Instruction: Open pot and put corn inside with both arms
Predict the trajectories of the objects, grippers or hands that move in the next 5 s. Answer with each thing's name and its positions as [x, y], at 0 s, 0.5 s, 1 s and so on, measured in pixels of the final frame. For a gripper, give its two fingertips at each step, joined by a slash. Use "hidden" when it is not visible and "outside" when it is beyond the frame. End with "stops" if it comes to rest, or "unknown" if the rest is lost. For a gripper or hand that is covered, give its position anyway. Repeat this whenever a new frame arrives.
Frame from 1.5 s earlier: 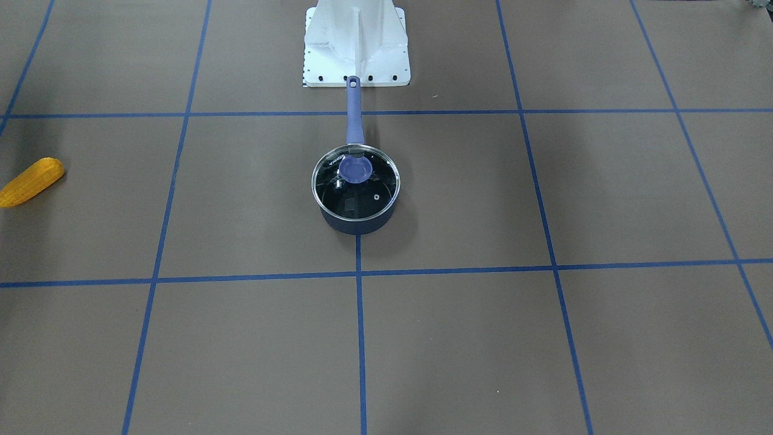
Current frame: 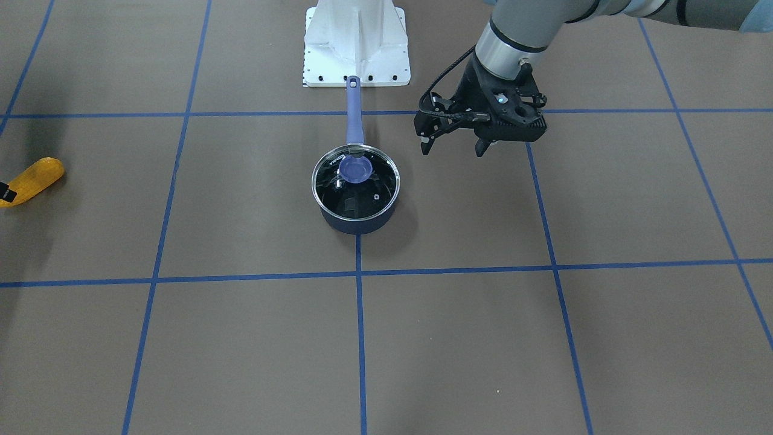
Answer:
yellow corn cob: [30, 182] [30, 182] [30, 182] [31, 183] [34, 184] [36, 186] [37, 200] [37, 215] [37, 226] [34, 228] [31, 230]
robot's left gripper: [477, 153]/[428, 150] [446, 160]/[397, 159] [436, 163]/[386, 163] [434, 167]/[385, 167] [434, 167]/[385, 168] [434, 170]/[385, 171] [416, 176]/[367, 177] [389, 166]/[343, 165] [382, 173]/[337, 171] [379, 177]/[336, 175] [374, 181]/[343, 179]
robot's right gripper: [12, 195]/outside [31, 198]/outside [41, 194]/[4, 183] [39, 190]/[6, 180] [38, 190]/[14, 183] [42, 192]/[28, 188] [48, 206]/[33, 202] [49, 228]/[33, 224] [39, 237]/[23, 233] stops

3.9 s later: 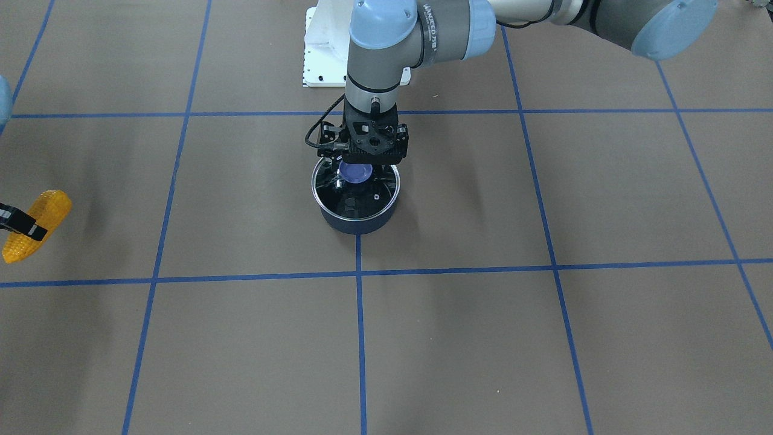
yellow corn cob: [37, 226] [35, 228] [32, 229] [32, 232] [52, 230] [152, 202] [251, 174] [302, 158] [329, 149] [343, 148] [343, 158]
glass lid with blue knob: [355, 181] [356, 182] [356, 182] [359, 181] [381, 178] [466, 198] [551, 218] [594, 222] [618, 218] [632, 216] [635, 215]
robot's left gripper: [383, 170]/[337, 168] [380, 176]/[335, 175] [374, 180]/[343, 179] [372, 175]/[341, 172] [413, 173]/[381, 167] [494, 197]/[462, 189] [574, 223]/[545, 212] [623, 225]/[595, 214] [644, 220]/[616, 209] [650, 221]/[623, 211] [654, 219]/[626, 209]
robot's right gripper: [42, 235]/[27, 231] [35, 240]/[20, 236] [35, 240]/[19, 236] [37, 241]/[21, 237] [73, 246]/[58, 241] [183, 230]/[168, 223] [266, 184]/[250, 178] [326, 157]/[309, 153] [346, 149]/[330, 145] [354, 148]/[338, 145] [356, 161]/[340, 157]

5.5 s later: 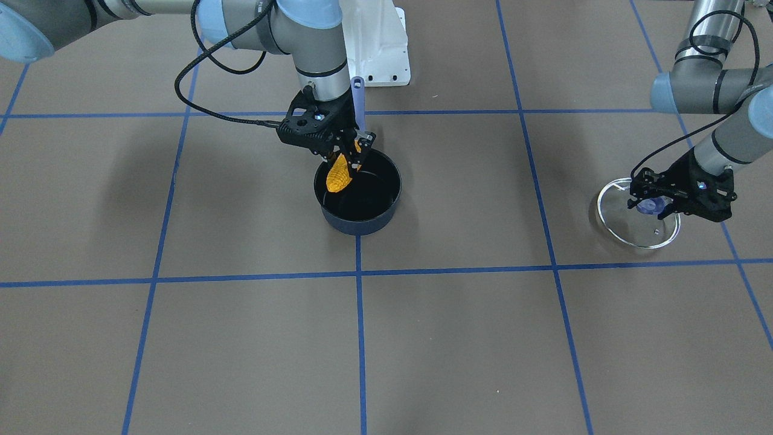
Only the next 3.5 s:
yellow corn cob: [343, 168] [350, 178] [358, 188] [362, 193] stops
robot's left gripper: [656, 216]/[629, 206] [660, 216]/[627, 203] [662, 216]/[623, 201] [684, 216]/[644, 201] [736, 216]/[694, 197] outside/[741, 193] outside/[758, 192] outside
robot's right gripper: [350, 178]/[334, 174] [352, 185]/[335, 181] [362, 188]/[332, 182] [336, 207]/[290, 201] [193, 242]/[141, 244] [24, 241]/outside outside outside

